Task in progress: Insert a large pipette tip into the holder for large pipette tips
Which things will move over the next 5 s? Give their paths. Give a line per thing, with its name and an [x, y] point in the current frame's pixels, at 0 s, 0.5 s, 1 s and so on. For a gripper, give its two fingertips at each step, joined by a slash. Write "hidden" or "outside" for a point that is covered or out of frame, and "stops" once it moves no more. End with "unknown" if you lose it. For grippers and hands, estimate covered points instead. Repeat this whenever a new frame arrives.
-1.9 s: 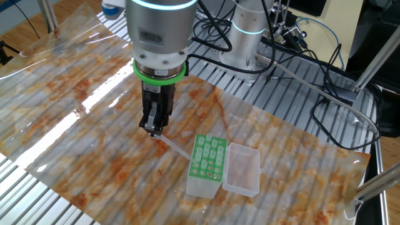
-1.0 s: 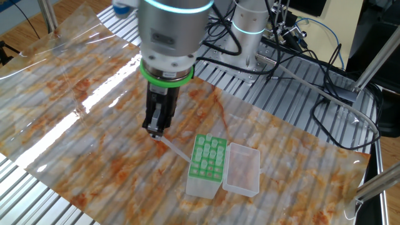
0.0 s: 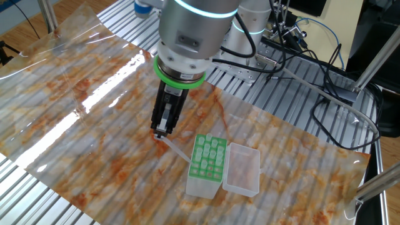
gripper: [158, 137]/[159, 133] [159, 138]/[160, 135] [159, 140]/[160, 137] [161, 140]/[162, 136] [162, 139]/[163, 136] [162, 139]/[163, 135] [164, 136]/[165, 132] stops

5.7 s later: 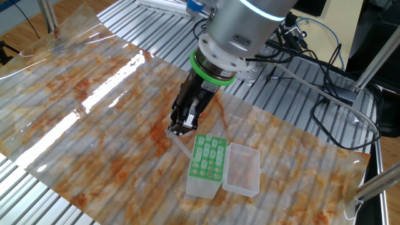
large translucent pipette tip: [182, 147] [183, 146] [185, 146] [186, 145] [187, 144] [189, 144] [188, 139] [187, 134] stops
gripper: [170, 135]/[171, 132] [175, 135]/[175, 132] [175, 135]/[175, 132] [177, 134]/[178, 131] [179, 134]/[178, 131] [181, 134]/[181, 130] [181, 135]/[181, 129] stops

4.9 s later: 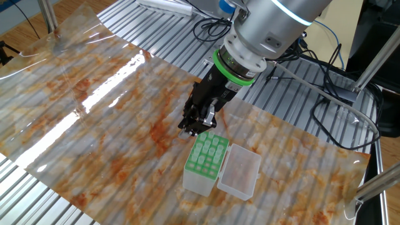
large translucent pipette tip: [186, 133] [183, 133] [168, 130] [164, 131] [164, 129] [162, 130] [156, 131] [152, 130] [148, 130] hidden hidden
gripper: [181, 138]/[181, 126] [179, 138]/[179, 125] [163, 133]/[163, 133] [162, 134]/[162, 134] [162, 132]/[162, 132] [160, 133]/[157, 131] [154, 134]/[148, 130] [150, 133]/[143, 130] [148, 133]/[141, 130] [147, 134]/[140, 131] [145, 132]/[143, 132]

